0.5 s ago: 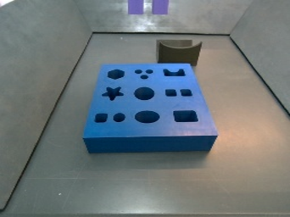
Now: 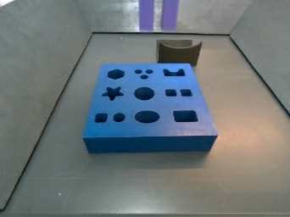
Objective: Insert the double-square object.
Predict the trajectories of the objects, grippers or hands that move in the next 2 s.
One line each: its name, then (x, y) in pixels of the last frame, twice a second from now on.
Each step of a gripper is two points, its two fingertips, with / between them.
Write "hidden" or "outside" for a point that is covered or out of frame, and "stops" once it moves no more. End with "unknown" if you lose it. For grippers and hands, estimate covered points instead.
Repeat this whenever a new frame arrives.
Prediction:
purple double-square peg: (159, 10) (170, 33) (179, 57) (189, 69) (183, 82)
robot gripper: outside (156, 42)/(192, 41) (162, 57)/(196, 56) (173, 70)/(206, 69) (167, 82)/(199, 81)

